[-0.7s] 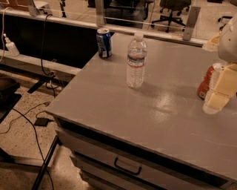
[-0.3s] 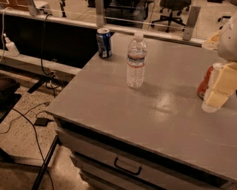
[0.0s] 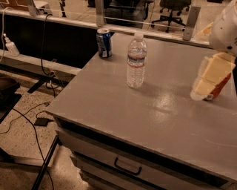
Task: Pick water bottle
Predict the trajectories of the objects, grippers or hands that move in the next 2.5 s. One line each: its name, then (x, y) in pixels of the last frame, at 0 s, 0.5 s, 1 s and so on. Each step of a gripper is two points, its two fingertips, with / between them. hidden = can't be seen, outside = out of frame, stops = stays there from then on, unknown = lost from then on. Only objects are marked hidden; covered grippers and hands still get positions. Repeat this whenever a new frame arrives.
clear plastic water bottle: (137, 62) (137, 62) (137, 62) (136, 61) (133, 61) (134, 54)
robot gripper: (196, 97)/(195, 86) (165, 76)/(165, 67) (146, 67)/(147, 59) (135, 63)/(137, 55) (128, 58)/(131, 52) (131, 51)/(134, 45)

